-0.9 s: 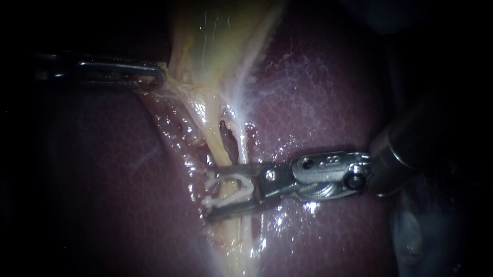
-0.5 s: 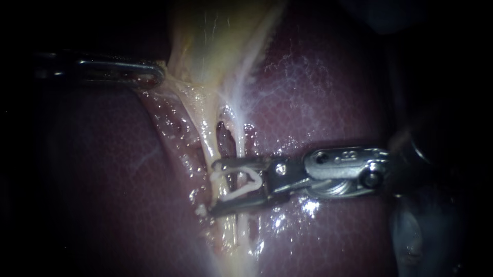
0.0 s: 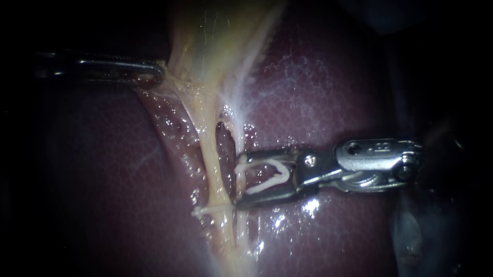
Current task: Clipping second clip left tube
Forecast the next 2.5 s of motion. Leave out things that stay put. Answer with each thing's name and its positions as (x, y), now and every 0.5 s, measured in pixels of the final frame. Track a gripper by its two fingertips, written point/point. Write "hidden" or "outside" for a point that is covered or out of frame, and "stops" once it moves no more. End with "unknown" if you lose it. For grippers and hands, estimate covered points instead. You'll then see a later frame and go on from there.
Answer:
white surgical clip: (264, 177) (248, 183) (231, 189) (213, 198) (211, 198) (210, 201)
right gripper: (240, 159)/(236, 205) (223, 169)/(220, 210) (206, 179)/(203, 215) (186, 188)/(188, 226) (181, 190)/(185, 223) (178, 200)/(181, 215)

